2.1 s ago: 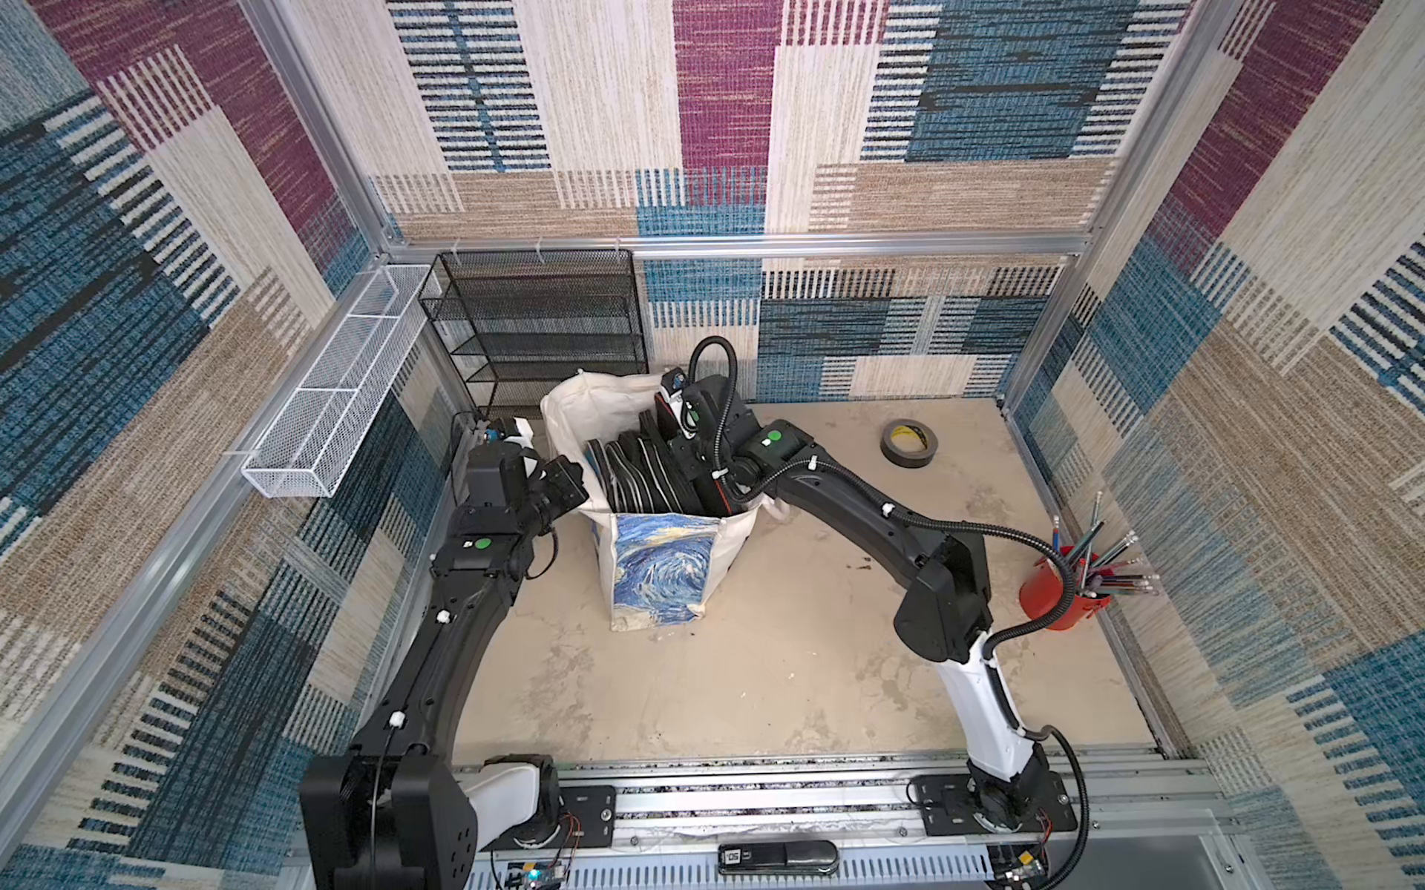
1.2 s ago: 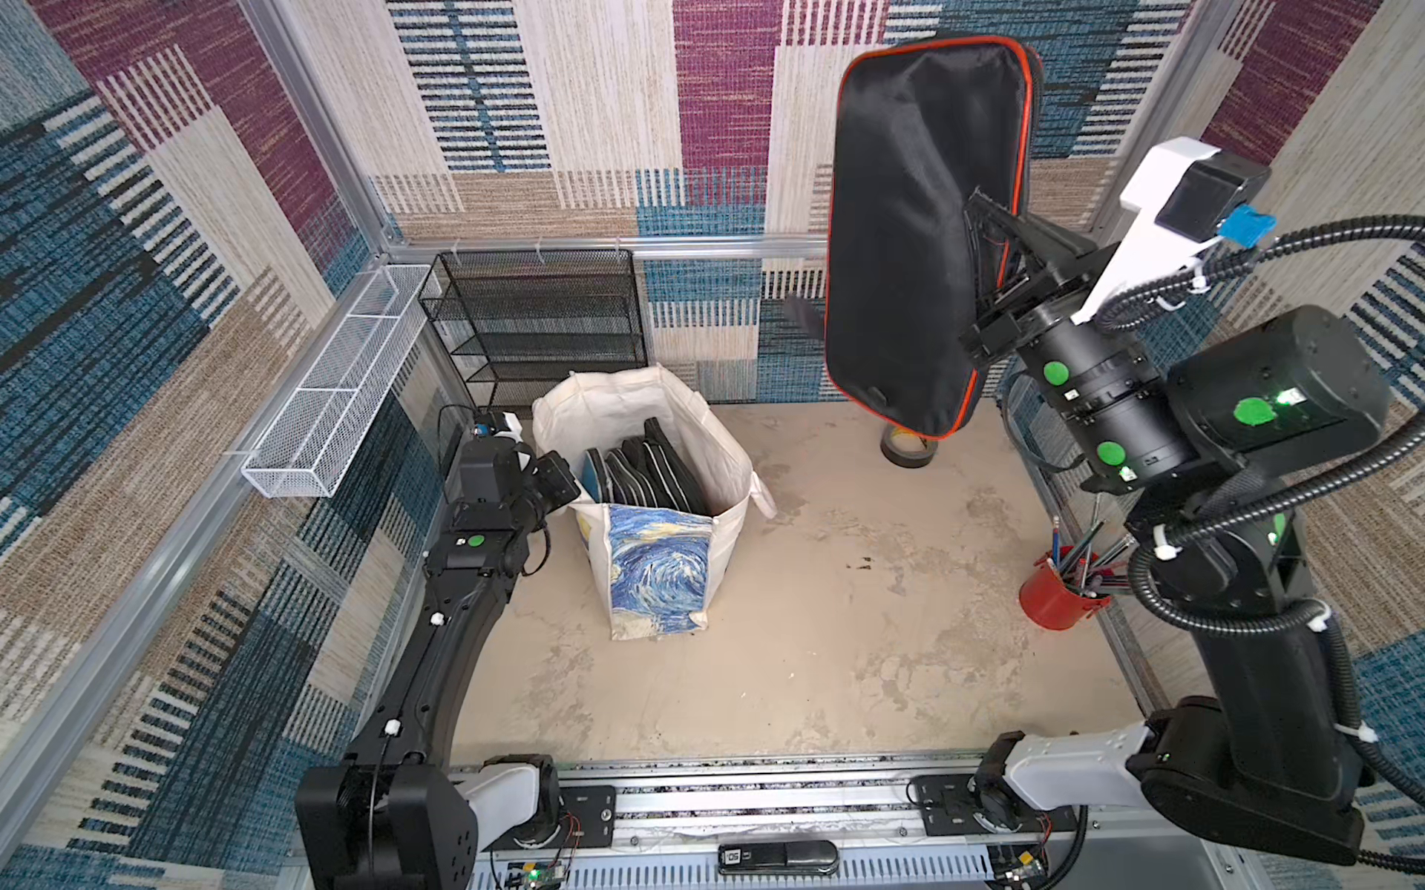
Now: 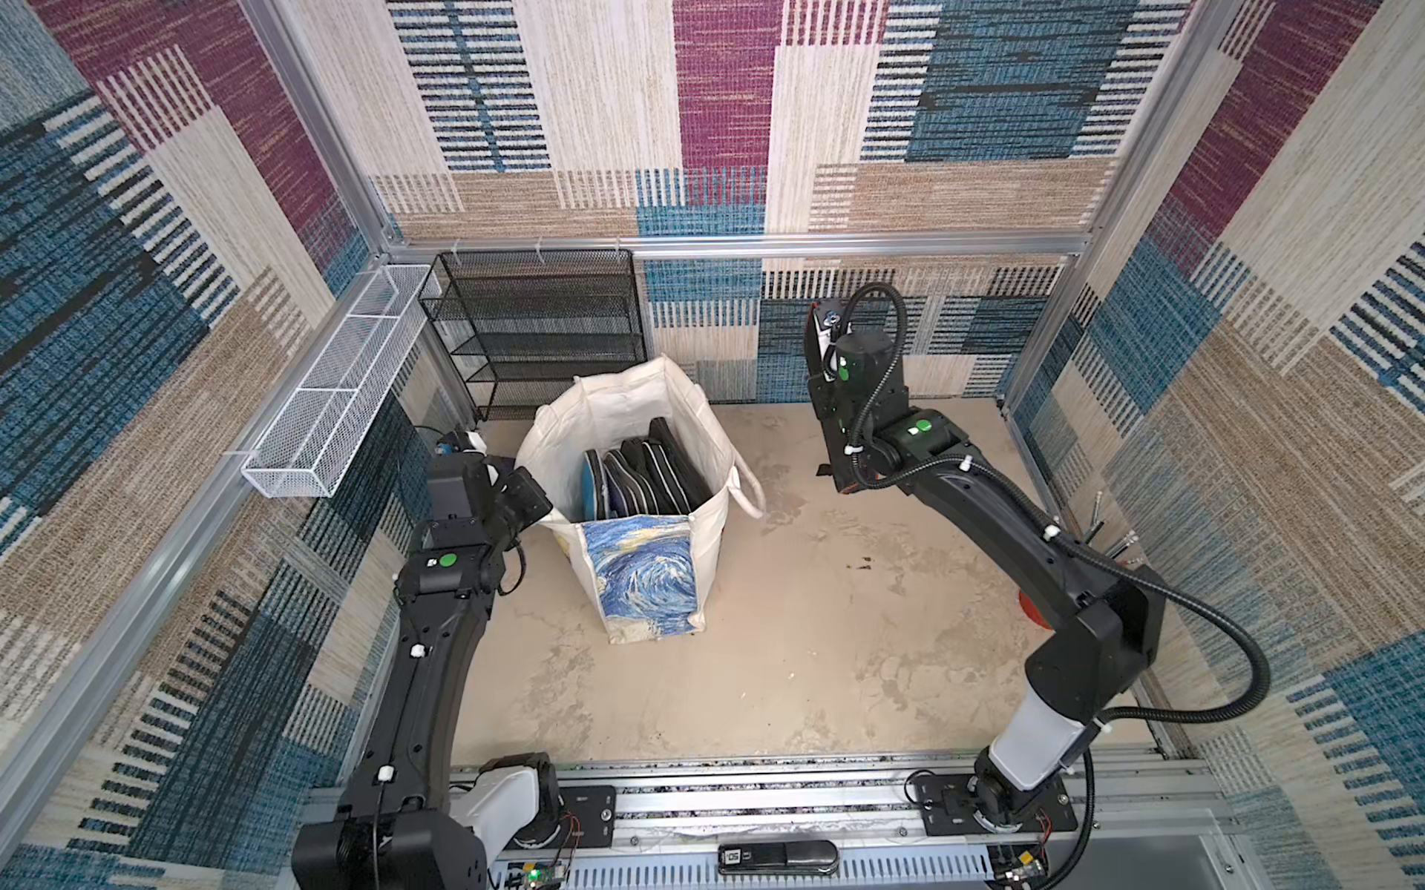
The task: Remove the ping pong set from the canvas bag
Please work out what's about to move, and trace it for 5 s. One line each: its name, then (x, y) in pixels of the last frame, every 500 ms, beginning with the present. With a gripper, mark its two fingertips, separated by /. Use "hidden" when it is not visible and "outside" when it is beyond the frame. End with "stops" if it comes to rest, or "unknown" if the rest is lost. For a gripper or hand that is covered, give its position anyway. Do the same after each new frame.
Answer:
black and red ping pong case: (830, 400) (837, 452) (830, 463) (816, 469) (810, 472) (810, 472) (809, 472) (799, 473) (786, 476) stops
robot's left gripper: (530, 482)/(532, 481) (525, 488)/(527, 486) (523, 488)/(525, 486) (522, 487)/(524, 486) (520, 488)/(522, 487) (522, 488)/(524, 486) (523, 491)/(524, 490) (532, 485)/(533, 484) (517, 492)/(563, 460) (547, 548)/(586, 509) (582, 539)/(597, 524)
robot's right gripper: (834, 359)/(838, 357) (834, 400)/(837, 399) (804, 425)/(807, 424) (772, 432)/(787, 429) (768, 428)/(801, 421) (821, 442)/(854, 443) (826, 461)/(857, 464) (799, 460)/(828, 462) (752, 407)/(796, 398) (705, 451)/(749, 431) (691, 441)/(738, 419)

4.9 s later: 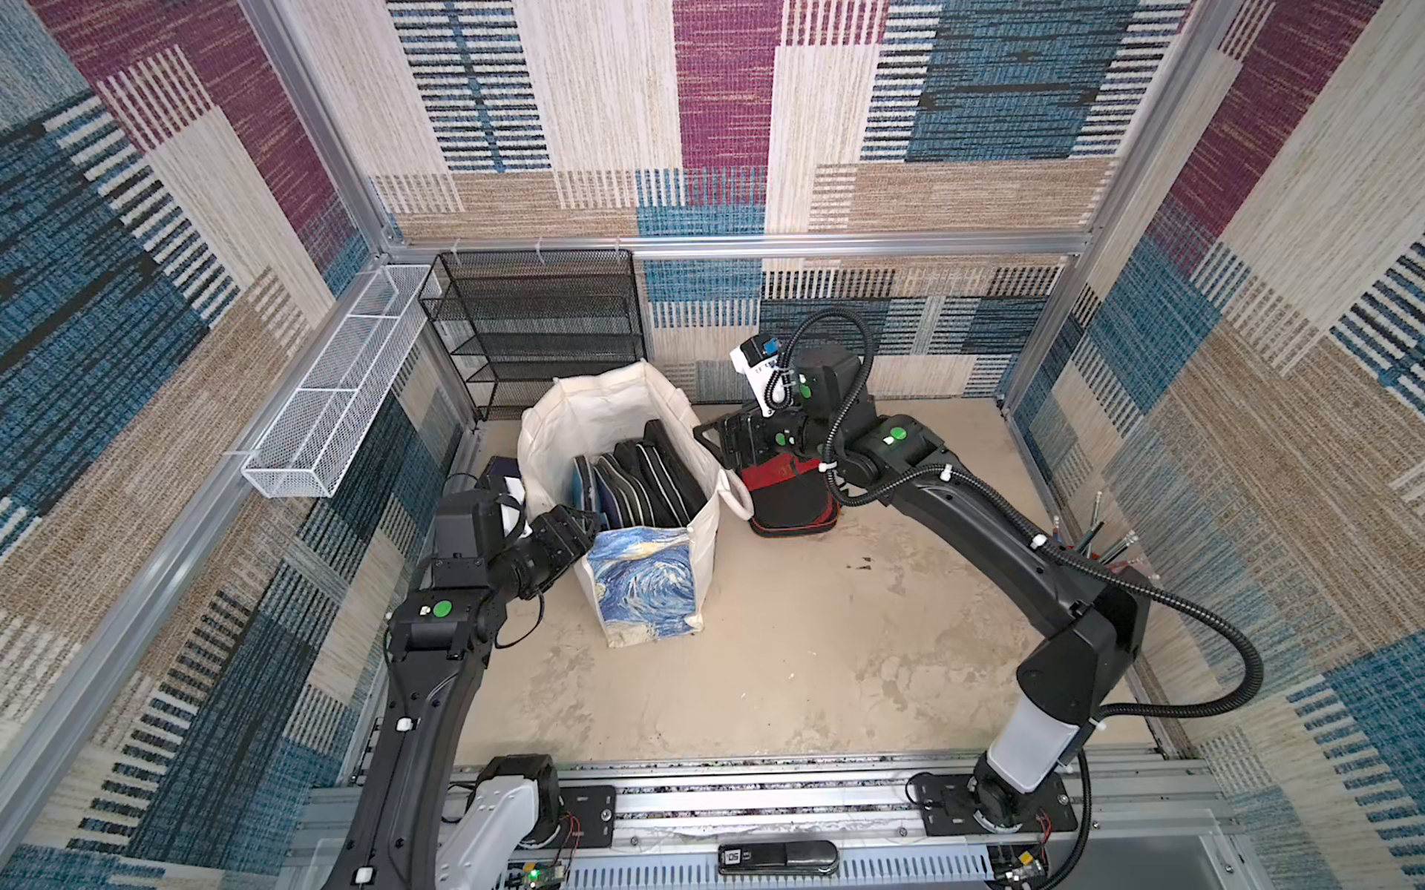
canvas tote bag with blue print: (630, 503) (648, 507) (661, 512) (651, 514) (646, 523) (646, 531) (646, 535) (652, 536) (658, 536) (652, 531) (640, 524)
blue paddle case: (579, 496) (596, 505) (607, 512) (606, 514) (606, 518) (606, 521) (603, 523) (606, 523) (610, 523) (607, 519) (611, 507)
robot's left gripper: (573, 545)/(599, 519) (620, 565)/(623, 563) (627, 596)/(629, 594) (585, 582)/(587, 580) (567, 581)/(570, 578) (567, 594)/(570, 592) (557, 592)/(559, 589) (564, 587)/(566, 585) (569, 589)/(572, 586) (570, 583)/(572, 580) (547, 556)/(549, 553)
robot's right gripper: (695, 433)/(742, 411) (694, 490)/(720, 476) (724, 528)/(726, 527) (727, 517)/(729, 516) (723, 539)/(724, 538) (721, 580)/(722, 579) (717, 583)/(718, 583) (729, 586)/(730, 586) (742, 579)/(744, 578) (744, 553)/(745, 552) (718, 568)/(720, 567)

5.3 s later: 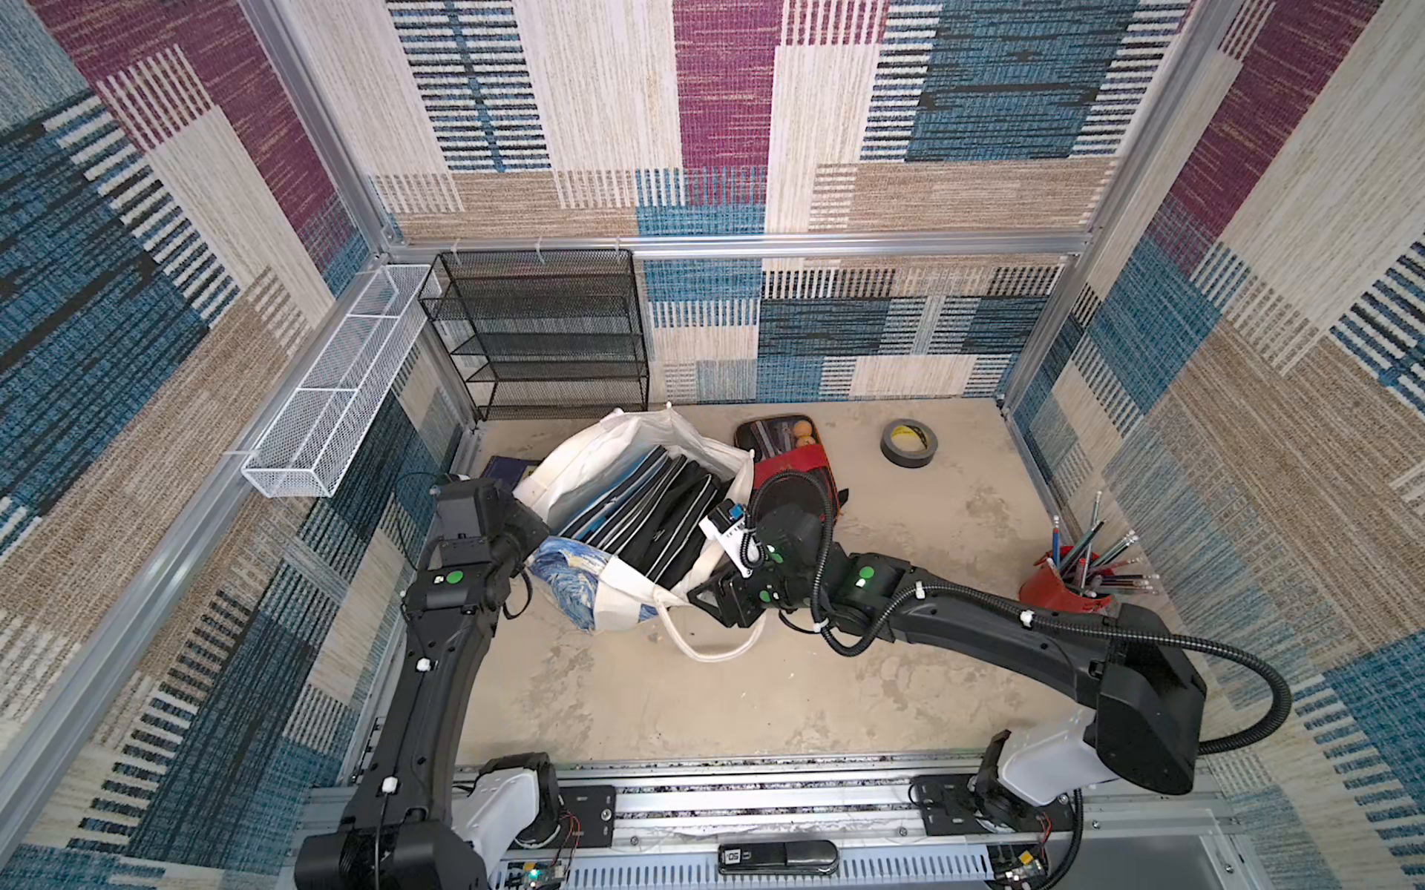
canvas tote bag with blue print: (632, 521) (621, 513) (618, 512) (618, 512) (620, 512) (617, 520) (616, 516) (620, 505) (625, 498) stops
blue paddle case: (615, 498) (603, 495) (600, 498) (599, 498) (599, 498) (604, 492) (608, 478) (611, 469) (616, 464) stops
robot's left gripper: (523, 521)/(525, 519) (478, 520)/(517, 477) (510, 606)/(547, 558) (532, 598)/(561, 550) (550, 586)/(567, 554) (554, 544)/(555, 543) (550, 485)/(551, 484) (515, 464)/(541, 421) (503, 543)/(535, 495) (535, 588)/(558, 537) (573, 551)/(574, 548)
robot's right gripper: (690, 596)/(713, 576) (717, 502)/(765, 474) (700, 452)/(749, 424) (697, 435)/(743, 408) (698, 440)/(726, 422) (728, 499)/(730, 498) (681, 578)/(683, 577) (664, 546)/(701, 514) (676, 471)/(728, 432) (644, 454)/(690, 414) (673, 427)/(675, 426)

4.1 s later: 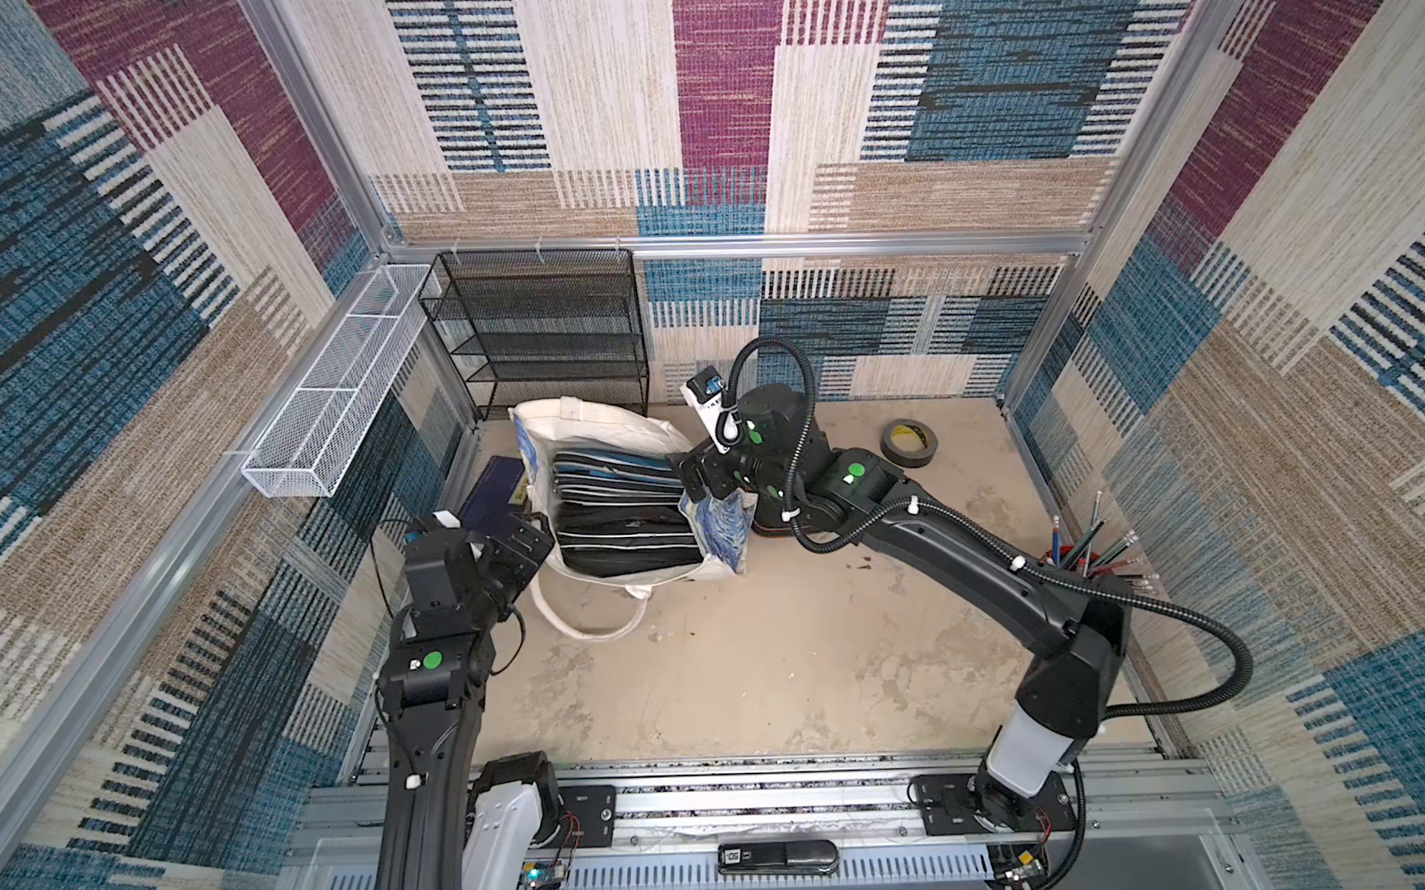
canvas tote bag with blue print: (626, 496) (626, 492) (626, 489) (619, 497) (611, 499) (606, 496) (606, 496) (603, 498) stops
robot's left gripper: (512, 566)/(544, 518) (543, 586)/(562, 540) (572, 546)/(573, 544) (528, 486)/(529, 484) (533, 440)/(538, 425) (530, 466)/(552, 422) (563, 534)/(591, 489) (588, 524)/(589, 522) (590, 526)/(591, 524) (574, 551)/(575, 549) (568, 566)/(569, 564)
robot's right gripper: (667, 459)/(719, 419) (648, 449)/(686, 416) (675, 428)/(678, 425) (684, 448)/(686, 446) (659, 520)/(662, 517) (634, 464)/(685, 426) (635, 441)/(673, 413) (646, 463)/(671, 444) (627, 471)/(668, 439) (687, 448)/(688, 447) (695, 449)/(722, 436)

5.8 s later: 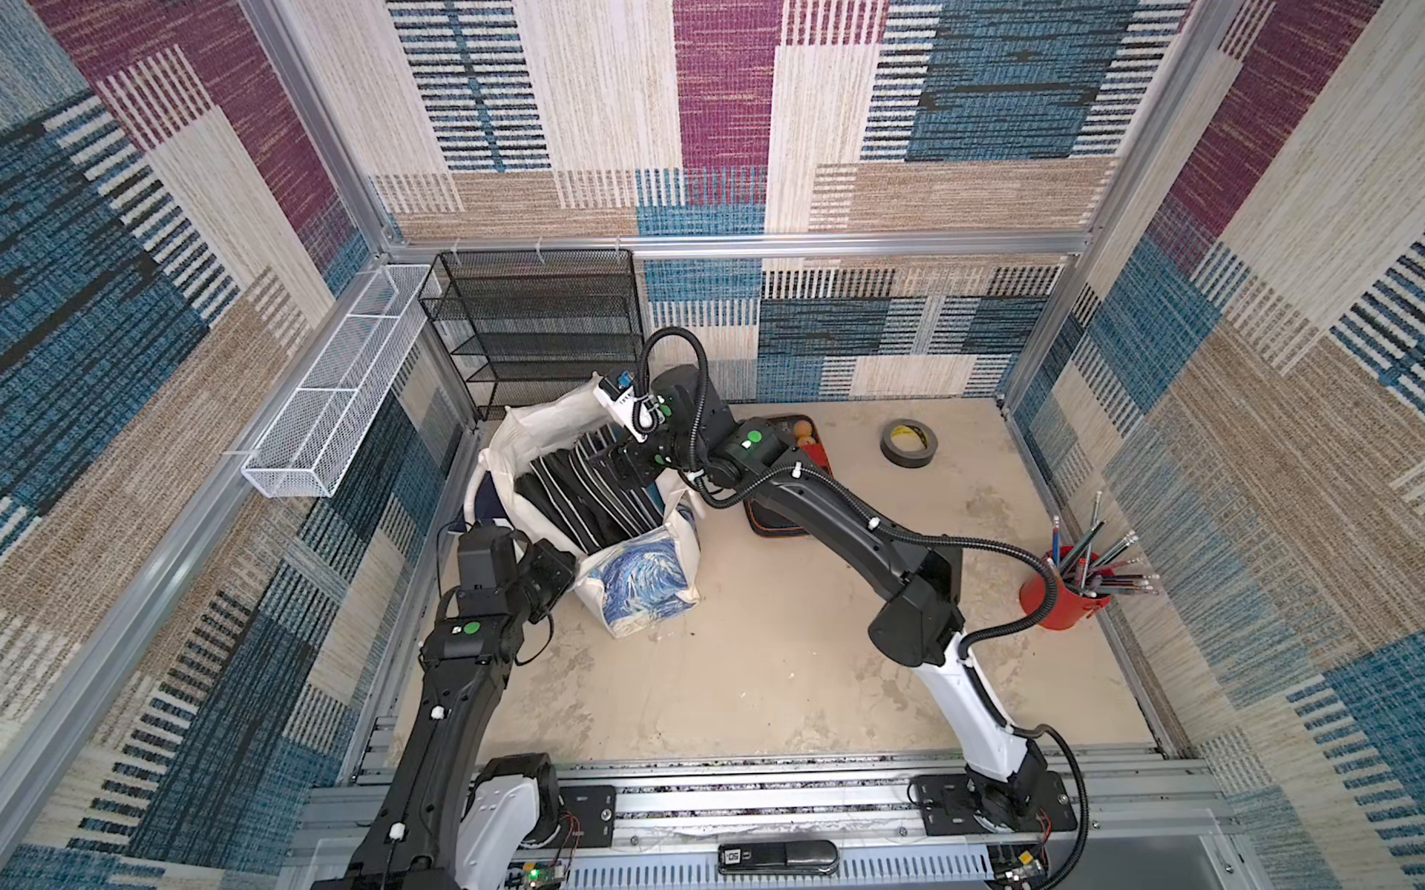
blue paddle case: (632, 469) (632, 469) (632, 469) (633, 469) (635, 470) (637, 471) (638, 469) (634, 456) (630, 443) (677, 370) (793, 381)
robot's right gripper: (592, 462)/(625, 430) (608, 463)/(636, 442) (607, 470)/(632, 451) (618, 470)/(643, 453) (634, 462)/(658, 448) (635, 462)/(639, 459) (636, 455)/(641, 452) (630, 446)/(634, 443) (627, 417)/(631, 414) (676, 322)/(681, 319) (813, 342)/(818, 341)

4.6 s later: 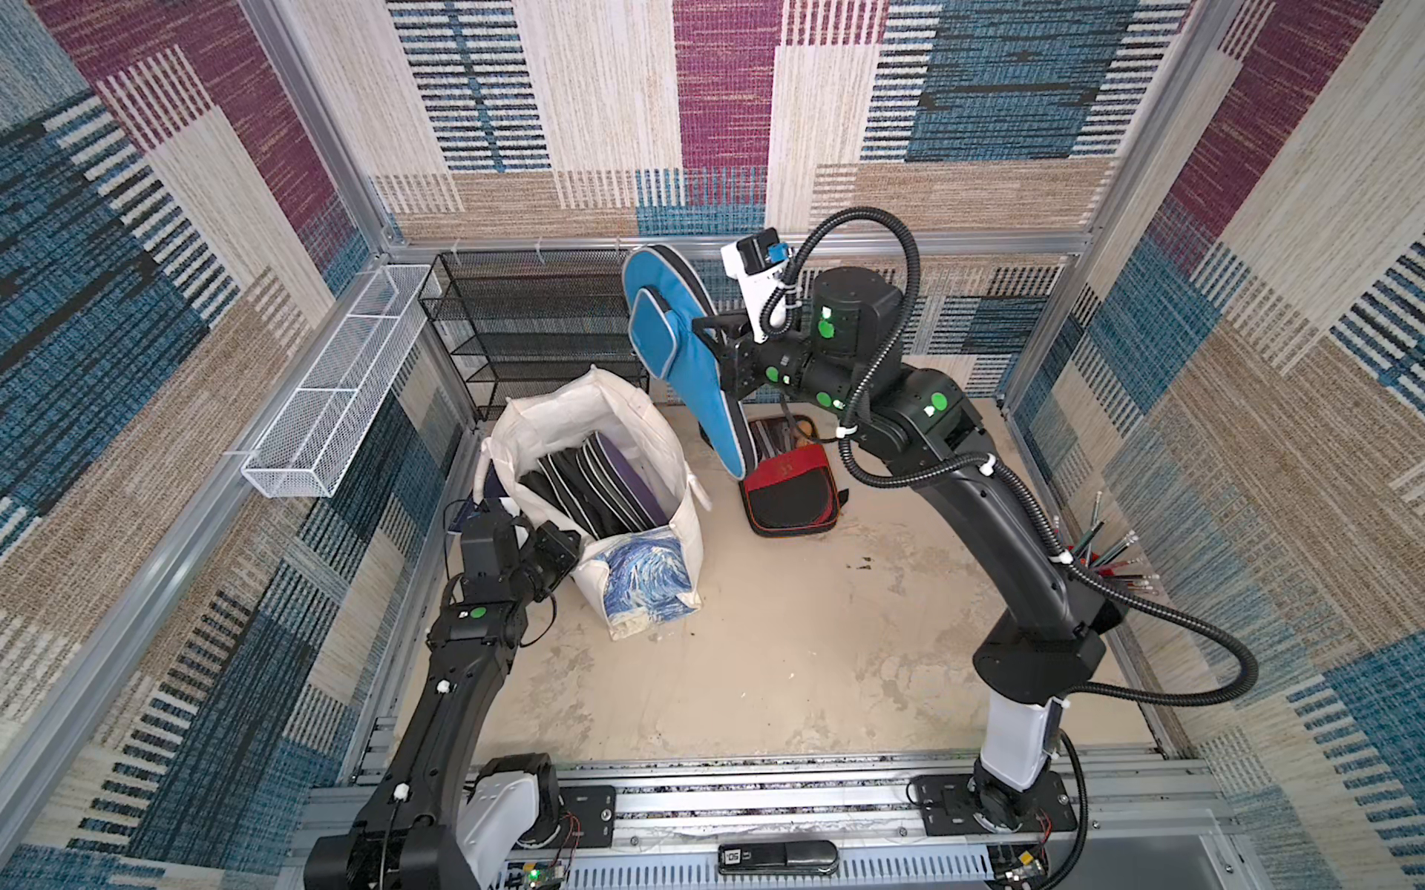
black and red ping pong case: (786, 476) (786, 476) (786, 476) (783, 475) (778, 474) (773, 472) (749, 472) (730, 476) (719, 479) (708, 482) (703, 483)
blue paddle case: (686, 356) (819, 387) (815, 421) (812, 447) (811, 457) (809, 459) (793, 463) (777, 468) (766, 473) (755, 479) (752, 479)
robot's right gripper: (698, 323)/(703, 321) (836, 352)/(840, 351) (856, 382)/(857, 383) (835, 408)/(836, 409) (838, 424)/(840, 426) (849, 440)/(851, 441) (835, 456)/(837, 458) (804, 468)/(806, 469) (797, 432)/(832, 449) (709, 396)/(750, 381) (581, 465)/(616, 425)

